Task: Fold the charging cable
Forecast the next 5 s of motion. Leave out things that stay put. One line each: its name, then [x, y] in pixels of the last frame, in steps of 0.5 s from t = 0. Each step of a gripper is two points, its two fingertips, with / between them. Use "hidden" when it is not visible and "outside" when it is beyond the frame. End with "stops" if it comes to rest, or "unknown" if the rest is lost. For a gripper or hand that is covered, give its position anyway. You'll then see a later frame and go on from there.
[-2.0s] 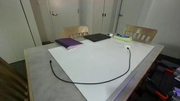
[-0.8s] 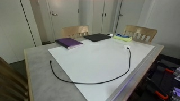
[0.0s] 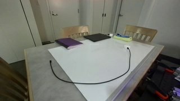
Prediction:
gripper: outside outside [119, 11]/[112, 1] [107, 22]/[99, 18] [101, 28]/[92, 25] [92, 33]/[82, 32] [83, 38]/[71, 39] [75, 42]/[61, 44] [74, 41]/[59, 43] [69, 45]/[52, 49] [67, 54]/[53, 59]

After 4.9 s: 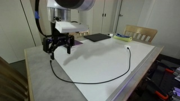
black charging cable with white plug: [93, 70] [93, 70] [93, 70] [93, 70] [93, 70] [93, 70] [93, 70] [93, 71] [92, 70] [93, 68] [98, 66]
gripper: [68, 54]/[53, 59] [61, 56]/[47, 60] [56, 59]/[40, 64] [55, 62]/[39, 68] [55, 62]/[39, 66] [54, 64]/[38, 68] [51, 64]/[42, 66] [49, 65]/[48, 66] [48, 64]/[48, 64] [50, 55]/[49, 55] [62, 49]/[62, 49]

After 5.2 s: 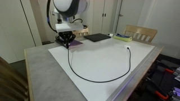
black charging cable with white plug: [100, 66] [101, 66] [102, 65] [107, 61] [111, 61] [112, 61] [113, 61] [113, 61] [114, 62] stops
gripper: [68, 48]/[67, 48] [71, 48]/[71, 48] [73, 47]/[73, 47] [86, 43]/[86, 43] [99, 43]/[98, 43] [110, 44]/[110, 44] [112, 45]/[112, 44] [114, 46]/[114, 46] [118, 48]/[118, 48] [121, 49]/[121, 49] [117, 53]/[117, 53]

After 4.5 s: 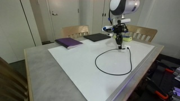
gripper: [120, 49]/[121, 49] [117, 53]/[117, 53] [116, 54]/[117, 53] [119, 53]/[118, 49] [126, 49]/[121, 46] [125, 49]/[119, 46] [125, 47]/[116, 45] [125, 45]/[115, 44] [131, 45]/[121, 45] [131, 46]/[121, 46] [126, 45]/[117, 44]

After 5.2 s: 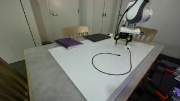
gripper: [125, 45]/[116, 44] [125, 45]/[116, 43] [126, 42]/[117, 41] [130, 43]/[121, 42] [132, 46]/[123, 45] [131, 47]/[122, 46] [130, 47]/[121, 47] [127, 48]/[121, 47] [123, 47]/[118, 47] [113, 47]/[109, 48] [111, 48]/[106, 48]

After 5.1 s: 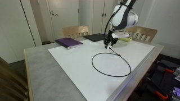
black charging cable with white plug: [111, 62] [109, 62] [107, 62] [106, 62] [106, 63] [106, 63] [106, 63] [106, 63] [108, 66] [111, 70] [111, 70]
gripper: [110, 48]/[106, 48] [104, 47]/[101, 48] [98, 47]/[95, 48] [97, 47]/[95, 49] [95, 49]/[94, 51] [93, 50]/[92, 53] [90, 51]/[91, 53] [91, 52]/[92, 54] [92, 53]/[93, 56] [96, 54]/[98, 56] [95, 53]/[98, 56]

